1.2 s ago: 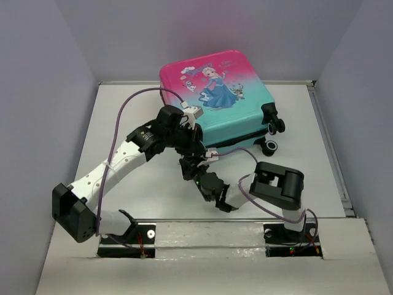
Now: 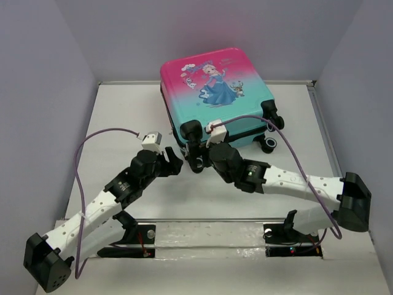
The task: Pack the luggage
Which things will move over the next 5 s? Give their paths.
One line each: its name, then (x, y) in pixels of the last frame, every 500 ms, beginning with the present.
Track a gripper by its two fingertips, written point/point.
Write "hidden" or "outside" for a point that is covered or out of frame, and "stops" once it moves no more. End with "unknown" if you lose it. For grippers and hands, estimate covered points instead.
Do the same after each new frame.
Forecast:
robot's left gripper: (168, 161)/(182, 161) (176, 158)/(187, 157) (180, 148)/(186, 148) (184, 145)/(190, 145) (187, 146)/(193, 146) (184, 150)/(192, 150) (187, 146)/(194, 146) (189, 148)/(189, 148) (162, 140)/(162, 140) (169, 140)/(169, 140) (178, 155)/(187, 158)
robot's right gripper: (188, 151)/(209, 142) (187, 146)/(201, 138) (189, 145)/(201, 139) (191, 145)/(202, 139) (192, 144)/(203, 138) (192, 145)/(203, 139) (192, 145)/(203, 139) (193, 146)/(204, 140) (201, 156)/(211, 149) stops

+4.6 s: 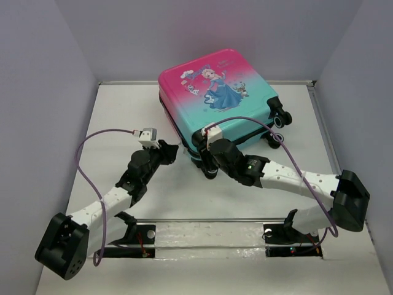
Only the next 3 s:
robot's left gripper: (170, 144)/(177, 144) (181, 155)/(189, 158) (184, 151)/(192, 154) (188, 150)/(188, 150) (184, 145)/(185, 145) (141, 128)/(158, 124) (129, 125)/(147, 124)
robot's right gripper: (200, 157)/(211, 151) (201, 156)/(212, 150) (204, 158)/(215, 151) (206, 158)/(216, 151) (203, 159)/(214, 152) (193, 165)/(203, 157) (189, 154)/(210, 138)

